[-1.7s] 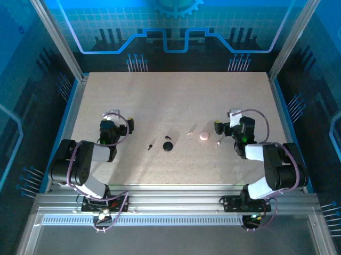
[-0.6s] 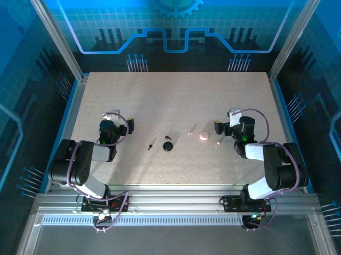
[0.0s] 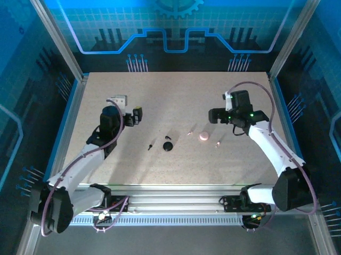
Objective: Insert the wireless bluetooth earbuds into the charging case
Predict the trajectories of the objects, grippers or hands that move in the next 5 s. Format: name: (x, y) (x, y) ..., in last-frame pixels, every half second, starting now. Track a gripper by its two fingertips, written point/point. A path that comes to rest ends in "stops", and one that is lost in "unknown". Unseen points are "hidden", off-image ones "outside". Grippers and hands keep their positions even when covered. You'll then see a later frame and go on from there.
pink charging case: (204, 136) (204, 136) (204, 136) (204, 136) (204, 136) (202, 129) (198, 118) (191, 111) (177, 118) (175, 117) (175, 117)
robot's left gripper: (119, 106)/(137, 108) (126, 122)/(143, 123) (131, 124)/(148, 124) (132, 121)/(148, 121) (131, 121)/(148, 121) (131, 121)/(148, 121) (134, 119)/(150, 119) (154, 108)/(163, 112) (164, 110)/(170, 115) (168, 112)/(173, 115) (170, 114)/(175, 117)
robot's right gripper: (213, 115)/(232, 114) (206, 135)/(221, 133) (199, 135)/(211, 132) (199, 137)/(210, 134) (200, 137)/(210, 134) (202, 138)/(211, 135) (203, 136)/(210, 133) (188, 114)/(194, 107) (176, 122)/(179, 112) (174, 120)/(176, 110) (173, 119)/(176, 109)

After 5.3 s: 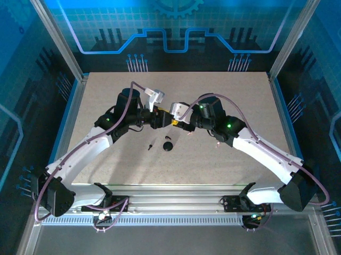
pink charging case: (175, 116) (174, 117) (175, 116) (178, 122) (177, 127) stops
robot's left gripper: (170, 114)/(175, 117) (172, 115)/(174, 116) (174, 117)/(175, 119) (177, 122)/(177, 125) (176, 127)/(176, 131) (176, 128)/(176, 131) (176, 125)/(176, 134) (176, 126)/(176, 134) (176, 127)/(177, 131) stops
robot's right gripper: (173, 119)/(176, 109) (172, 120)/(176, 109) (181, 126)/(186, 109) (189, 130)/(190, 118) (183, 131)/(182, 120) (180, 132)/(179, 124) (180, 129)/(180, 126) (180, 127)/(180, 124) (180, 129)/(180, 123) (179, 130)/(178, 120) (180, 128)/(180, 118)

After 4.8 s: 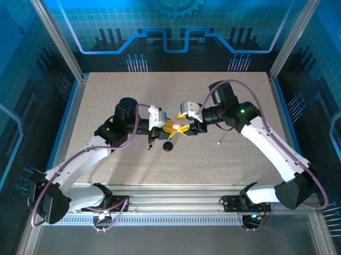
pink charging case: (177, 127) (177, 126) (177, 126) (173, 123) (166, 119) (159, 115) (155, 115) (153, 116) (153, 117) stops
robot's left gripper: (176, 128)/(176, 131) (176, 127)/(176, 131) (176, 128)/(176, 131) (174, 128)/(175, 131) (167, 121)/(168, 123) (159, 117)/(160, 120) (154, 117)/(156, 119) (154, 118)/(155, 120) (153, 120)/(154, 122) stops
robot's right gripper: (179, 129)/(178, 119) (181, 125)/(181, 115) (182, 120)/(183, 110) (184, 118)/(187, 108) (189, 113)/(196, 106) (190, 114)/(198, 110) (188, 111)/(197, 110) (187, 115)/(196, 116) (188, 127)/(196, 129) (187, 127)/(194, 130) (189, 131)/(195, 133)

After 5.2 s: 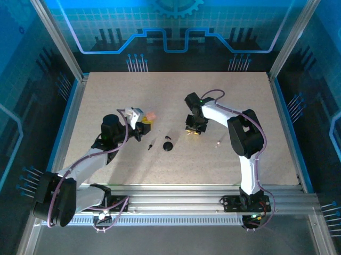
pink charging case: (150, 117) (150, 117) (153, 120) (164, 123) (174, 126) (178, 127) (178, 125) stops
pink earbud: (190, 133) (190, 133) (192, 132) (194, 129) hidden (190, 125) (187, 124) (183, 123) (180, 122) stops
robot's left gripper: (150, 120)/(152, 121) (150, 120)/(152, 122) (151, 121)/(152, 123) (166, 125)/(168, 127) (174, 129)/(175, 131) (177, 129)/(178, 132) (178, 125)/(179, 128) stops
robot's right gripper: (190, 131)/(194, 132) (190, 131)/(193, 132) (192, 132)/(195, 133) (195, 126)/(199, 127) (193, 124)/(196, 124) (191, 123)/(194, 123) (187, 121)/(190, 120) (184, 119)/(186, 118) (181, 119)/(184, 117) stops

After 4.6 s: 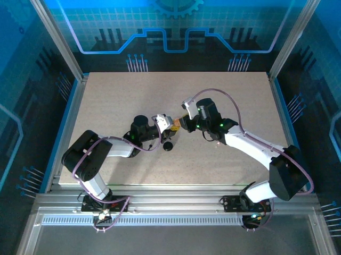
robot's right gripper: (180, 119)/(183, 118) (180, 119)/(183, 117) (181, 118)/(183, 116) (180, 117)/(183, 115) (179, 118)/(182, 116) (178, 118)/(181, 116) (173, 119)/(180, 114) (177, 112)/(184, 108) (182, 112)/(187, 113) (180, 116)/(183, 117) (178, 117)/(180, 118)

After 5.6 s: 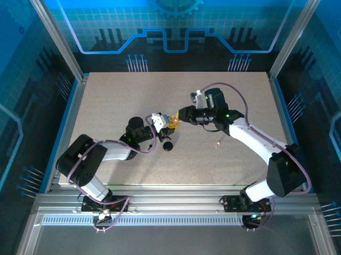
pink charging case: (175, 120) (176, 123) (176, 126) (176, 129) (176, 129) (175, 130) (175, 130) (176, 130) (177, 131) (179, 132) (182, 131)
pink earbud: (176, 119) (177, 122) (177, 125) (177, 128) (177, 129) (176, 129) (176, 129) (177, 129) (178, 130) (180, 131) (183, 131)
pink earbud: (218, 144) (218, 144) (218, 144) (218, 144) (218, 144) (218, 144) (218, 144) (218, 144) (217, 145) (214, 143) (210, 140)
robot's left gripper: (176, 121)/(178, 124) (175, 124)/(177, 127) (177, 130)/(178, 132) (175, 131)/(177, 134) (175, 132)/(176, 134) (175, 132)/(176, 135) (175, 132)/(176, 135) (175, 132)/(176, 135) (175, 132)/(176, 135) (178, 135)/(180, 137) (183, 134)/(184, 136)
robot's right gripper: (177, 116)/(179, 117) (190, 118)/(193, 119) (212, 127)/(217, 129) (218, 131)/(224, 131) (218, 136)/(224, 137) (217, 139)/(223, 141) (217, 141)/(222, 143) (217, 142)/(221, 143) (218, 142)/(221, 143) (215, 139)/(218, 140) (206, 134)/(209, 135)

